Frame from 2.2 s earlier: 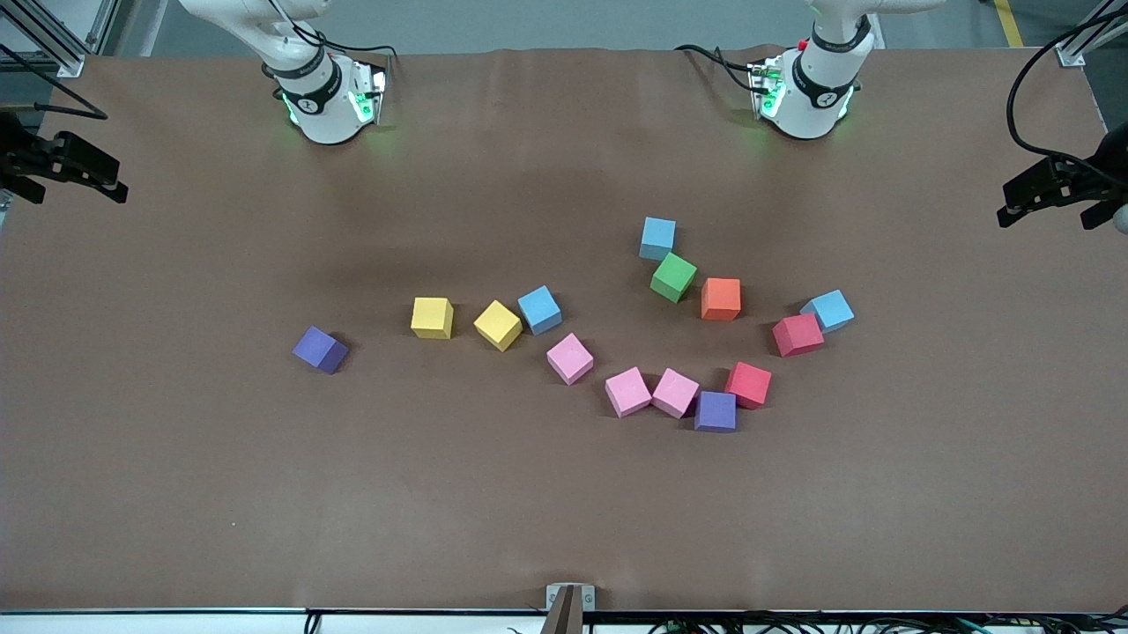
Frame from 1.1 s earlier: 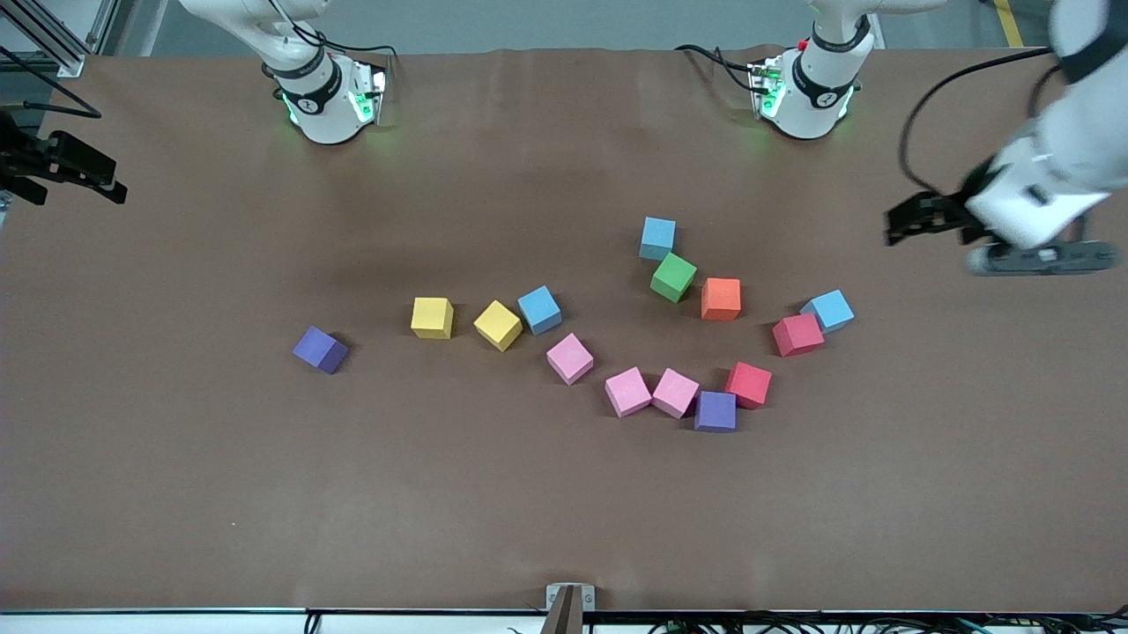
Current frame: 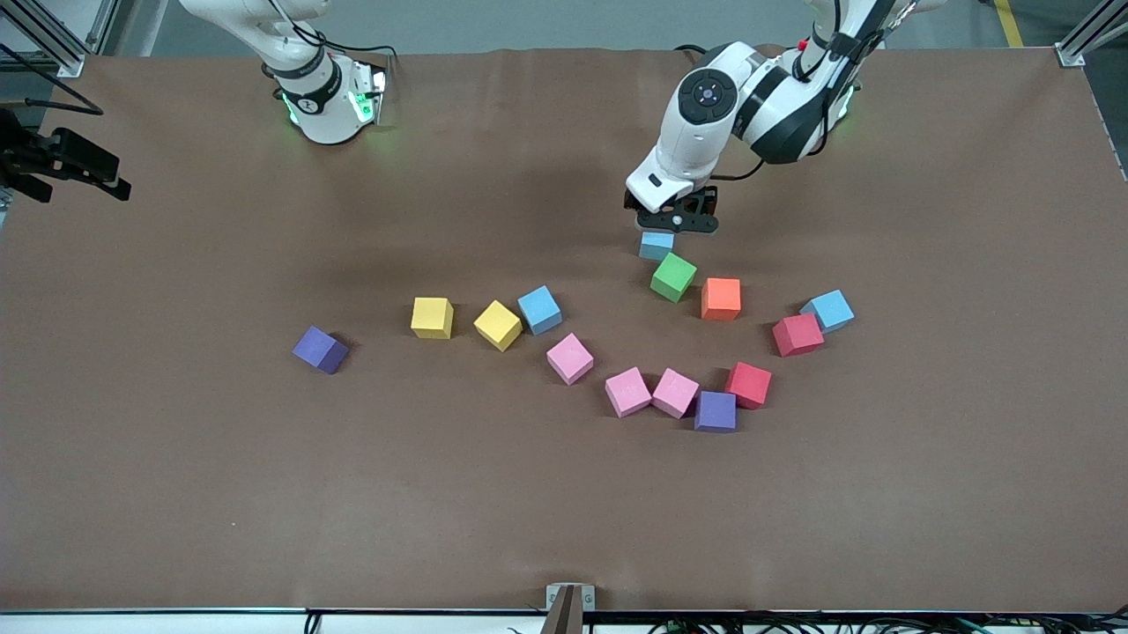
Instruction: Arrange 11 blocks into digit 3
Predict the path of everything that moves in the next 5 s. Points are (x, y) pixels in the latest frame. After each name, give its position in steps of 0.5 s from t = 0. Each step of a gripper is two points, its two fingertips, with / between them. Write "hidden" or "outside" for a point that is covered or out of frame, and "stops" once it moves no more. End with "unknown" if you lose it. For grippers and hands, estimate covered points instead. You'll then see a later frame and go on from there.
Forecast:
light blue block: (657, 238) (657, 238) (657, 238) (656, 242) (651, 245) (622, 235) (593, 224) (566, 215) (556, 218) stops
robot's left gripper: (640, 216)/(688, 220) (641, 216)/(686, 221) (638, 219)/(681, 227) (640, 225)/(673, 231) (645, 234)/(668, 238) (625, 226)/(648, 229) (576, 194)/(598, 198) (556, 202)/(577, 205) (545, 206)/(567, 208) (538, 208)/(576, 211) (552, 228)/(597, 234)
robot's right gripper: (53, 195)/(126, 194) (53, 195)/(126, 193) (48, 193)/(122, 192) (42, 194)/(116, 193) (26, 206)/(99, 208) (56, 273)/(122, 277) (90, 285)/(149, 300) (228, 278)/(272, 313) (372, 272)/(407, 315) (454, 286)/(482, 330) (488, 292)/(515, 333)

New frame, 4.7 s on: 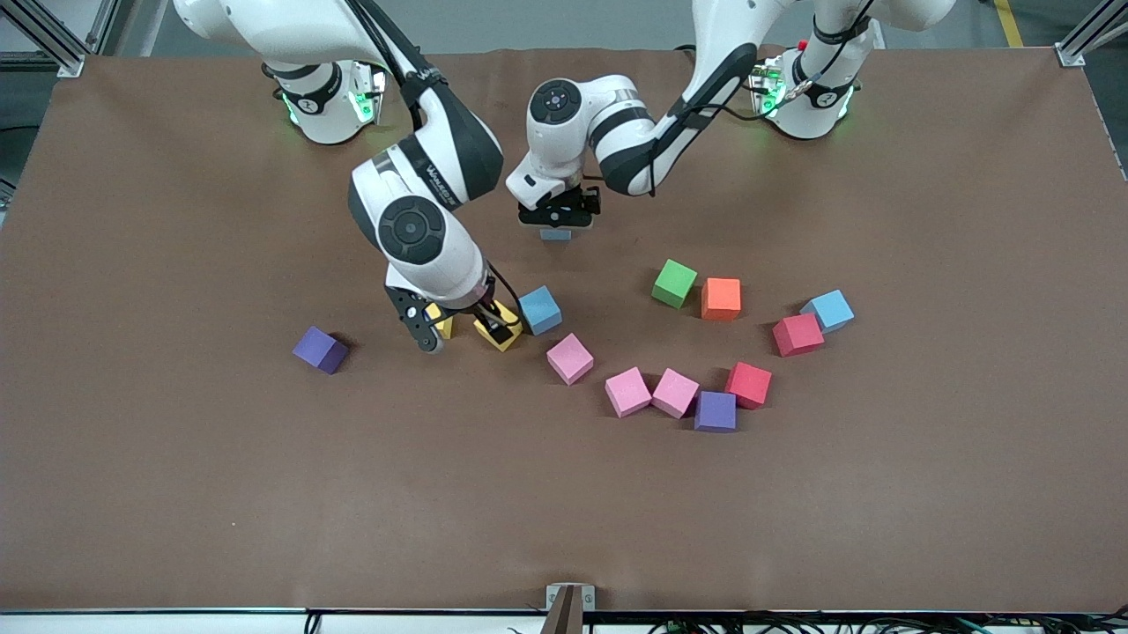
light blue block: (539, 310) (539, 310) (539, 310) (539, 310) (535, 302) (518, 273) (501, 244) (491, 221) (503, 219) (514, 218) (521, 220)
green block: (673, 282) (673, 282) (673, 282) (673, 282) (671, 284) hidden hidden hidden (615, 252) (601, 234) (589, 222)
robot's left gripper: (538, 216)/(581, 218) (582, 246)/(628, 254) (646, 269)/(690, 283) (657, 272)/(698, 290) (648, 272)/(688, 291) (656, 283)/(695, 301) (657, 290)/(685, 298) (636, 283)/(661, 272) (622, 267)/(631, 244) (607, 246)/(606, 221) (594, 235)/(595, 211)
robot's right gripper: (473, 287)/(502, 329) (503, 291)/(528, 330) (517, 292)/(539, 330) (526, 291)/(547, 327) (531, 296)/(542, 319) (511, 255)/(521, 280) (476, 212)/(480, 237) (488, 205)/(488, 229) (499, 204)/(500, 227) (511, 205)/(511, 228) (517, 206)/(518, 228)

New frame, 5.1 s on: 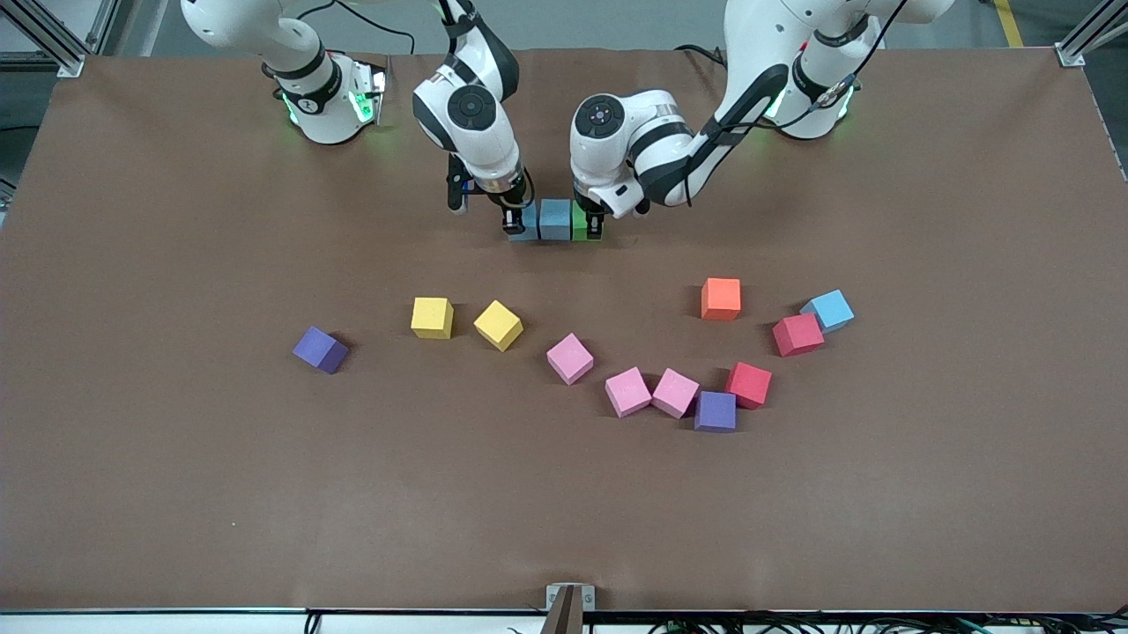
robot's left gripper: (593, 233)/(594, 209) (592, 230)/(593, 206) (591, 237)/(592, 198) (592, 234)/(596, 195) (613, 274)/(632, 235) (661, 311)/(696, 280) (692, 307)/(738, 293) (702, 297)/(750, 296) (696, 299)/(742, 299) stops
robot's right gripper: (518, 206)/(519, 229) (521, 207)/(521, 230) (523, 205)/(524, 228) (523, 202)/(524, 230) (524, 193)/(526, 232) (518, 199)/(531, 241) (468, 276)/(503, 306) (466, 324)/(502, 351) (468, 322)/(503, 349) (478, 321)/(505, 344) (489, 319)/(512, 329)

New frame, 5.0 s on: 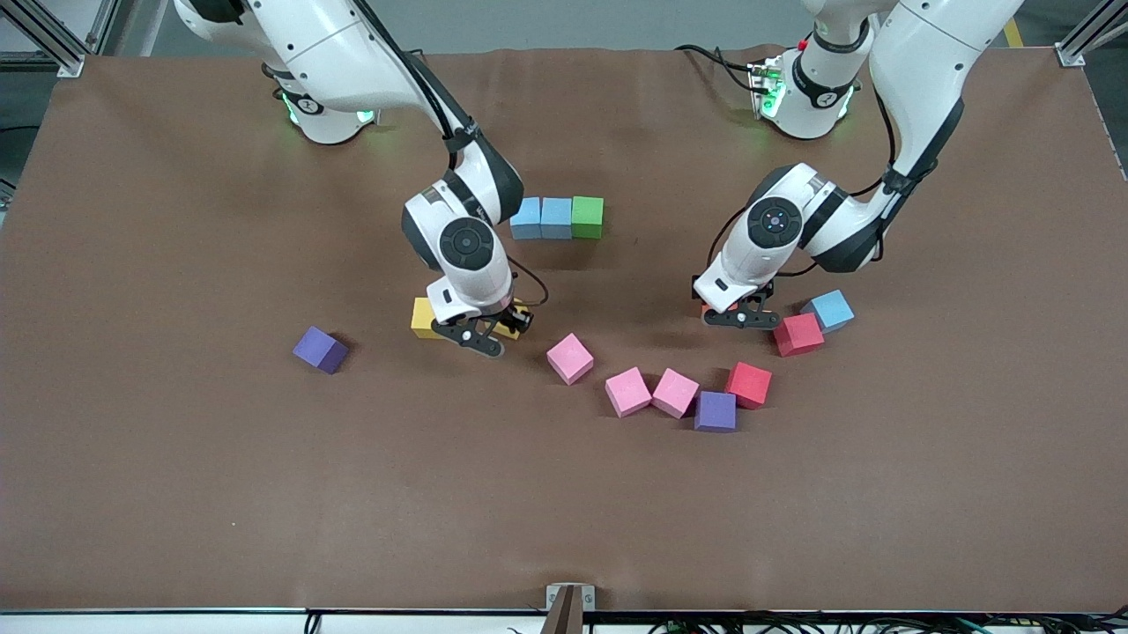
yellow block: (504, 319) (510, 289) (516, 260) (518, 249) stops
robot's right gripper: (489, 318)/(513, 327) (505, 284)/(531, 285) (505, 261)/(531, 262) (510, 253)/(535, 255) stops

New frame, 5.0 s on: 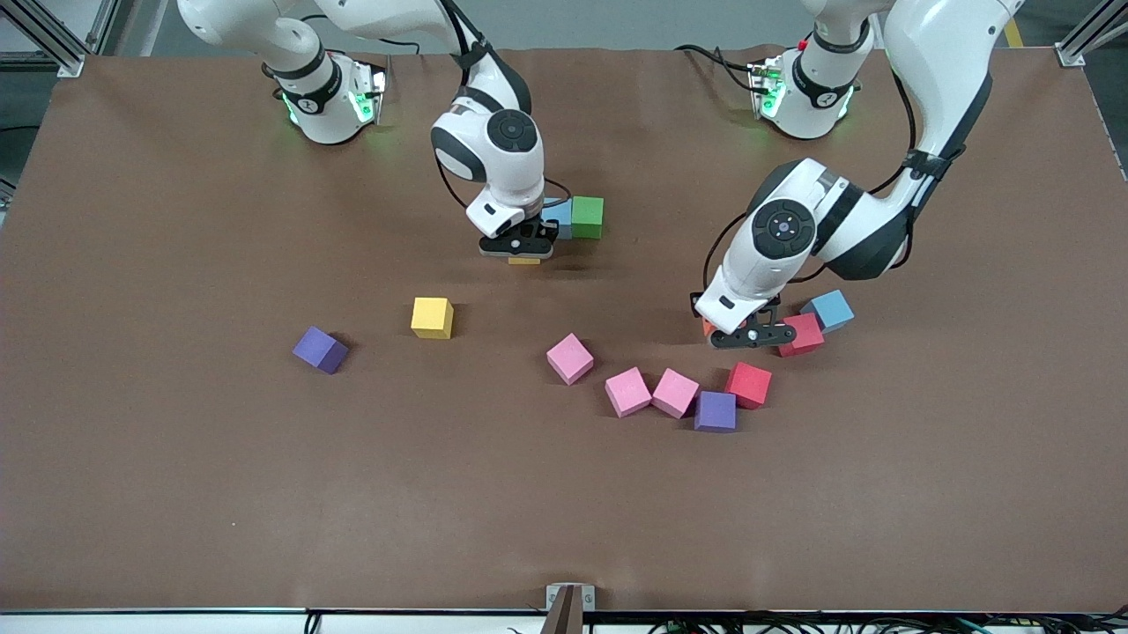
yellow block: (432, 317) (432, 317) (432, 317) (432, 317) (432, 317) (432, 317) (432, 317) (463, 305) (494, 292) (517, 280) (520, 273)
robot's right gripper: (510, 251)/(535, 252) (510, 251)/(536, 252) (500, 251)/(543, 251) (487, 267)/(532, 271) (430, 294)/(475, 305) (398, 315)/(444, 324) (405, 316)/(448, 325) (429, 314)/(456, 318) (479, 292)/(506, 292) (502, 280)/(528, 280) (508, 278)/(534, 278)

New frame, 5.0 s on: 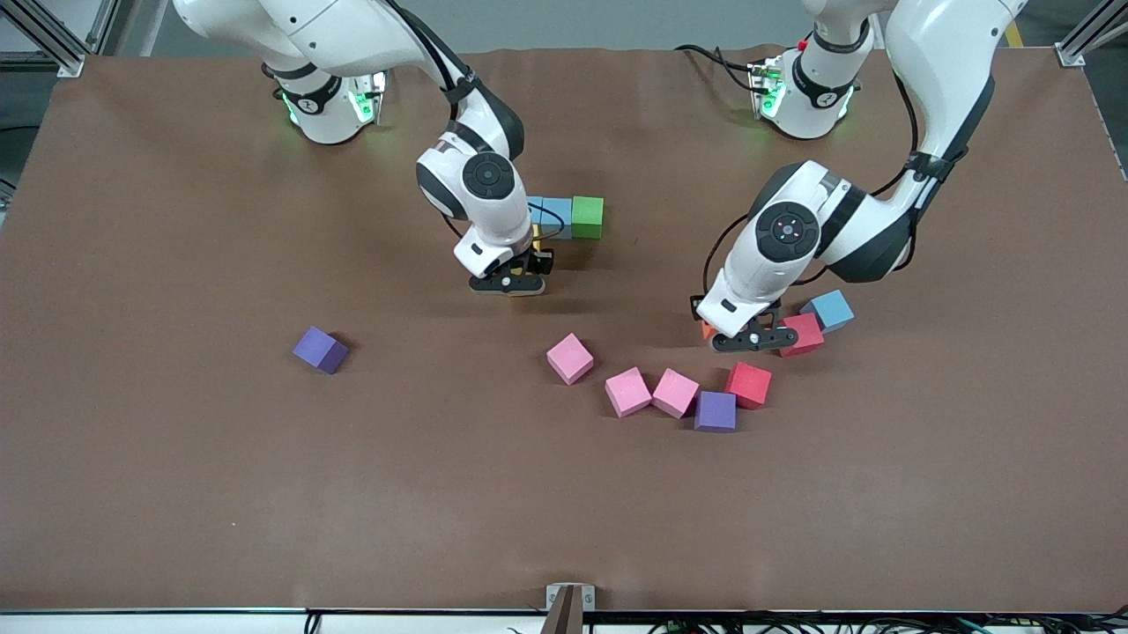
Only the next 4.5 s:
orange block: (721, 319) (718, 319) (708, 317) (691, 311) (675, 308) (659, 315) (656, 315) (627, 302) (596, 288) (565, 274)
robot's left gripper: (708, 320)/(737, 318) (705, 321)/(734, 316) (696, 322)/(722, 309) (689, 323)/(703, 299) (677, 322)/(679, 295) (663, 330)/(661, 302) (662, 331)/(660, 303) (630, 311)/(628, 285) (584, 286)/(583, 261) (565, 286)/(565, 262)
robot's right gripper: (508, 278)/(534, 278) (507, 277)/(533, 277) (506, 277)/(532, 277) (507, 276)/(533, 277) (507, 276)/(533, 276) (502, 276)/(537, 277) (495, 278)/(539, 280) (463, 279)/(511, 286) (400, 296)/(446, 313) (416, 314)/(457, 340)

